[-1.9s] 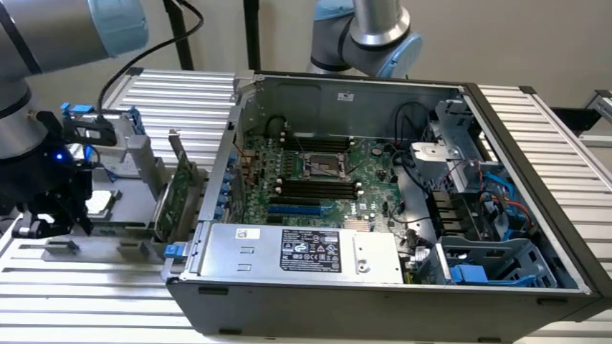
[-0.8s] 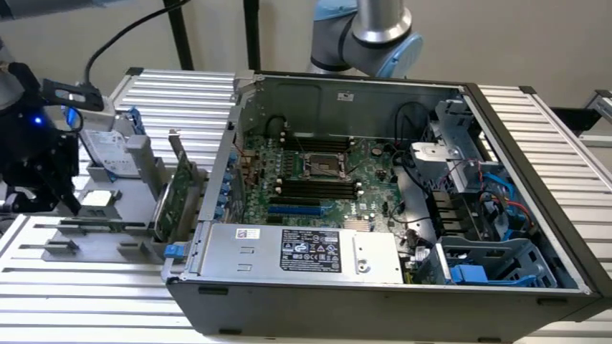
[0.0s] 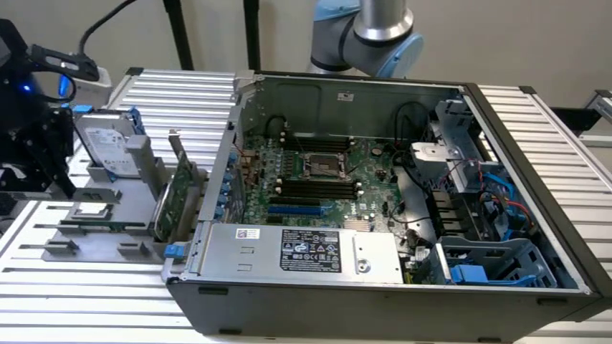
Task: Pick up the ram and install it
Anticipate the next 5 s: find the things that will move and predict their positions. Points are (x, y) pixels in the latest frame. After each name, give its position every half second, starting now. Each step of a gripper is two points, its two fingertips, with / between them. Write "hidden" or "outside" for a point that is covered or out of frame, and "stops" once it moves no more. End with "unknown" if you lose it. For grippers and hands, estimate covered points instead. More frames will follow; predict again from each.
green RAM stick: (59, 194) (71, 185) (82, 177) (93, 168) (109, 162) (128, 159) (149, 158) (169, 157) (187, 157) (209, 156) (230, 155)
gripper: (65, 194)/(65, 194) (68, 183)/(68, 183) (81, 174)/(81, 174) (98, 167)/(98, 167) (116, 162)/(116, 162) (135, 158)/(135, 158) (155, 157)/(155, 157) (176, 156)/(176, 156) (196, 156)/(196, 156) (216, 155)/(216, 155) (236, 155)/(236, 155)

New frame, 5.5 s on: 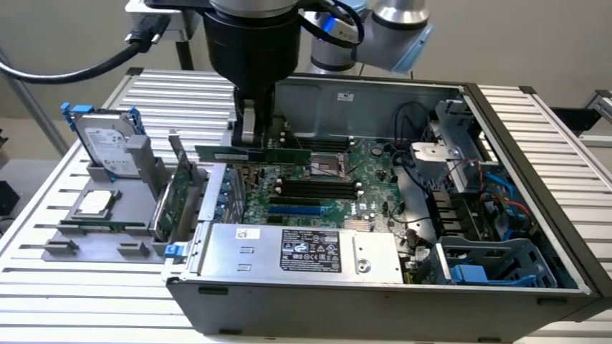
green RAM stick: (252, 155) (272, 155) (289, 155) (299, 151) (306, 145) (312, 139) (318, 133) stops
gripper: (259, 155)/(259, 155) (278, 154)/(278, 154) (298, 154)/(298, 154) (313, 151)/(313, 151) (318, 143)/(318, 143) (321, 137)/(321, 137) (322, 132)/(322, 132) stops

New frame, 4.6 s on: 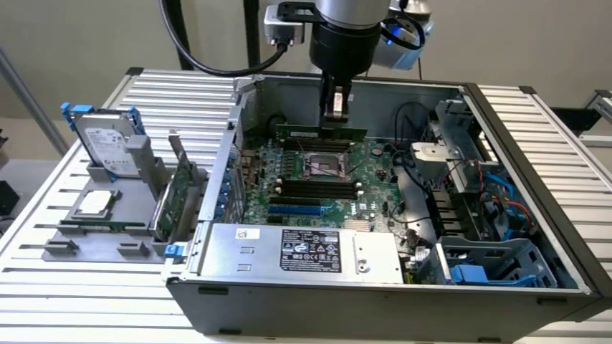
green RAM stick: (321, 134) (321, 134) (321, 134) (321, 137) (321, 140) (320, 142) (320, 145) (320, 149) (320, 152) (320, 156) (320, 161)
gripper: (324, 133)/(324, 133) (324, 133)/(324, 133) (324, 133)/(324, 133) (324, 133)/(324, 133) (324, 136)/(324, 136) (324, 141)/(324, 141) (324, 145)/(324, 145) (323, 148)/(323, 148) (323, 152)/(323, 152) (323, 156)/(323, 156) (322, 160)/(322, 160)

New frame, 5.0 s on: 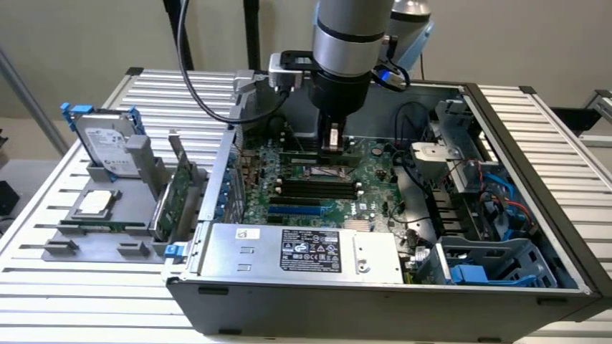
green RAM stick: (320, 161) (320, 165) (319, 169) (319, 173) (319, 178) (319, 181) (319, 183) stops
gripper: (322, 160)/(322, 160) (322, 164)/(322, 164) (322, 168)/(322, 168) (321, 173)/(321, 173) (321, 177)/(321, 177) (323, 180)/(323, 180) (324, 183)/(324, 183) stops

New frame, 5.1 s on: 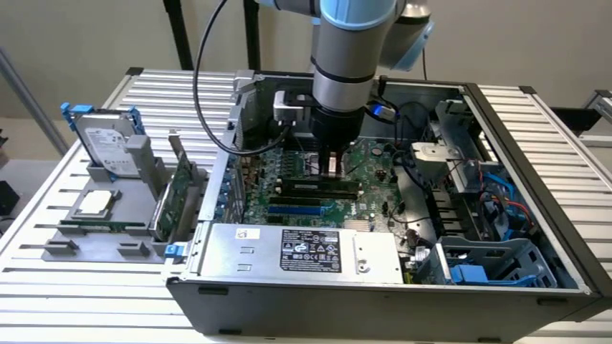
gripper: (323, 186)/(323, 186) (323, 185)/(323, 185) (323, 186)/(323, 186) (323, 186)/(323, 186) (323, 186)/(323, 186) (322, 186)/(322, 186) (322, 186)/(322, 186) (322, 166)/(323, 201) (322, 165)/(323, 201) (323, 160)/(324, 196) (323, 180)/(323, 180)

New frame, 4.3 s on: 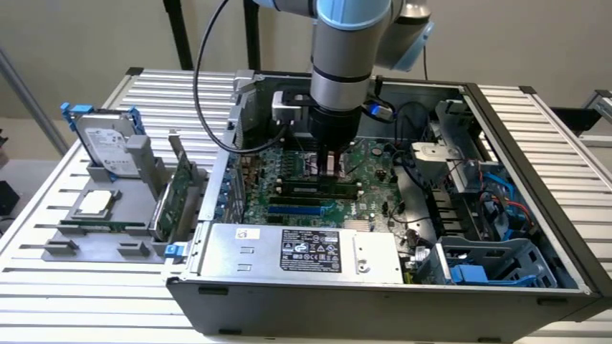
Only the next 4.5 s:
gripper: (323, 162)/(324, 198) (323, 161)/(324, 191) (323, 180)/(323, 180) (323, 180)/(323, 180) (323, 180)/(323, 180) (323, 180)/(323, 180) stops

